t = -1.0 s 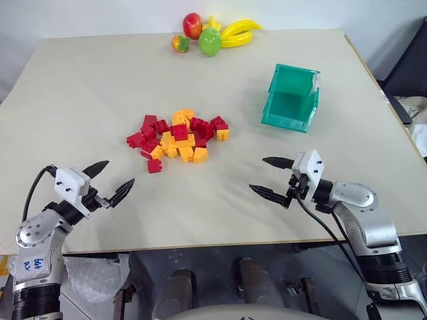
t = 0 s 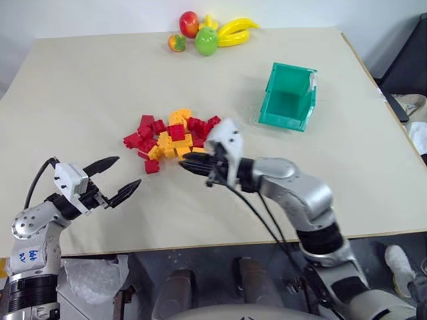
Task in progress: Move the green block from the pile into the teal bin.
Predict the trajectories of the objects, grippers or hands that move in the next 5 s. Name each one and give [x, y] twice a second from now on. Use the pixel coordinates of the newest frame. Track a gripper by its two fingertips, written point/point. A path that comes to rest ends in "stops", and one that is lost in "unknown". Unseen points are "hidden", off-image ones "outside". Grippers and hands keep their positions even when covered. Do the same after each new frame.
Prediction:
green block: hidden hidden [165, 139] [167, 138] [171, 137] [169, 132] [175, 131] [173, 132] [167, 134] [159, 139] [151, 143]
small yellow block: [184, 115] hidden [192, 95] [213, 85] [233, 79] [230, 78] [237, 79] [234, 78] [229, 78] [222, 77] [221, 77]
long yellow block: [166, 145] [159, 146] [153, 149] [157, 157] [161, 178] [141, 188] [146, 186] [144, 187] [141, 189] [136, 191] [136, 191]
red block: [176, 132] hidden hidden hidden [190, 100] [187, 99] [193, 99] [191, 99] [186, 99] [179, 100] [179, 100]
red block: [194, 124] hidden [194, 108] [207, 105] [220, 103] [218, 103] [224, 103] [222, 103] [217, 103] [210, 103] [210, 103]
yellow cube block: [183, 153] [177, 155] [171, 156] [172, 152] [175, 147] [188, 133] [193, 133] hidden hidden hidden hidden
left gripper: [119, 157]/[141, 179] [108, 155]/[133, 176] [101, 153]/[128, 173] [105, 150]/[131, 170] [107, 148]/[133, 167] [107, 151]/[133, 170] [115, 155]/[138, 176] [116, 152]/[139, 173] [114, 151]/[139, 173] [109, 154]/[135, 175] [109, 150]/[137, 170]
right gripper: [182, 155]/[179, 163] [170, 141]/[167, 146] [168, 134]/[166, 139] [171, 150]/[169, 154] [177, 159]/[175, 163] [206, 131]/[204, 136] [248, 123]/[240, 149] [192, 121]/[186, 145] [156, 124]/[151, 143] [150, 130]/[145, 150] [150, 131]/[150, 139]

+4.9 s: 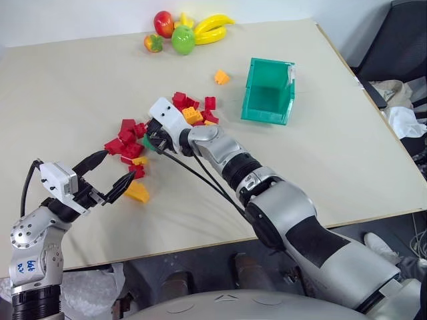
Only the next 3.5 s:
green block: [151, 143] [150, 145] [150, 145] [149, 144] [147, 139] [192, 107] [273, 59] hidden
red block: [179, 100] [178, 100] [179, 100] [178, 100] [179, 100] [188, 99] stops
left gripper: [108, 151]/[135, 171] [115, 145]/[141, 166] [116, 146]/[142, 166] [110, 151]/[137, 171] [108, 151]/[136, 171] [125, 141]/[151, 162] [149, 123]/[172, 146] [150, 132]/[169, 152]
right gripper: [148, 131]/[148, 138] [159, 131]/[156, 141] [158, 135]/[153, 148] [152, 136]/[148, 152] [151, 134]/[149, 144] [198, 107]/[196, 114] [279, 56]/[276, 66] [283, 61]/[261, 83]

